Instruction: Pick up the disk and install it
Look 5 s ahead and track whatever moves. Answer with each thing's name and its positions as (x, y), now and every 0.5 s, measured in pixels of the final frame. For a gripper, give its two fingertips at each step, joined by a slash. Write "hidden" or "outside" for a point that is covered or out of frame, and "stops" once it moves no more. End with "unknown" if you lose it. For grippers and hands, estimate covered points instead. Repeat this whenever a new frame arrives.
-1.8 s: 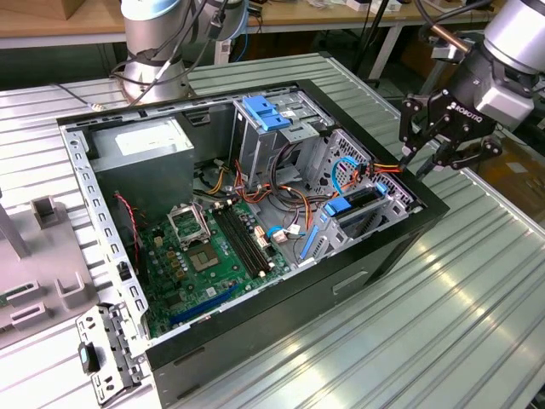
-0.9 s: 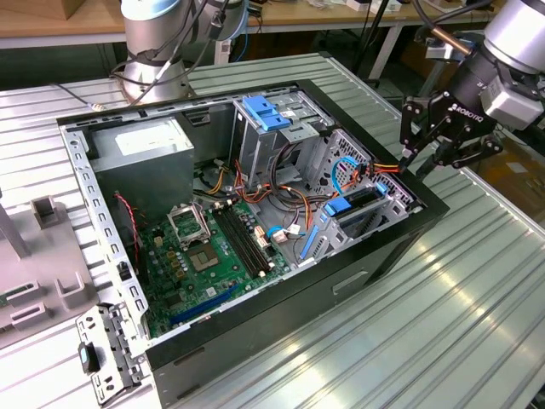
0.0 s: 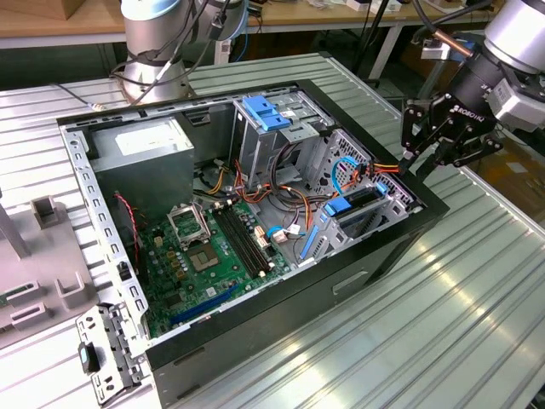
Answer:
gripper: (409, 164)/(426, 170) (410, 162)/(427, 168) (408, 162)/(425, 167) (407, 162)/(424, 168) (407, 162)/(423, 167) (406, 163)/(422, 168) (406, 164)/(422, 169) (407, 164)/(420, 168) (411, 166)/(416, 167) (411, 166)/(416, 167) (405, 168)/(410, 169)

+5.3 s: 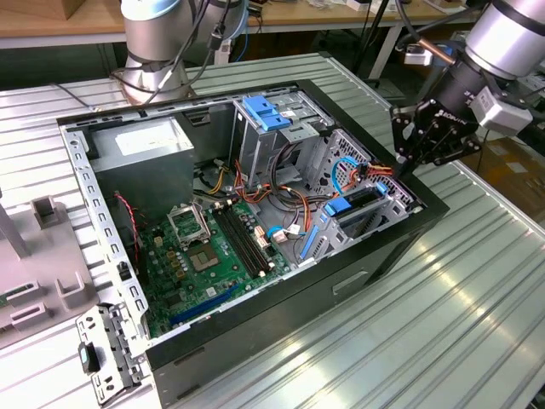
multicolored SATA power cable: (368, 171) (365, 172) (363, 174) (359, 176) (357, 177) (355, 178) (352, 179) (349, 180) (347, 182) stops
gripper: (403, 168)/(408, 170) (400, 170)/(404, 171) (396, 171)/(401, 173) (394, 173)/(399, 174) (391, 174)/(396, 175) (388, 175)/(393, 177) (385, 177)/(390, 178) (382, 178)/(387, 179) (378, 180)/(383, 182) (374, 182)/(380, 183) (373, 183)/(378, 184)

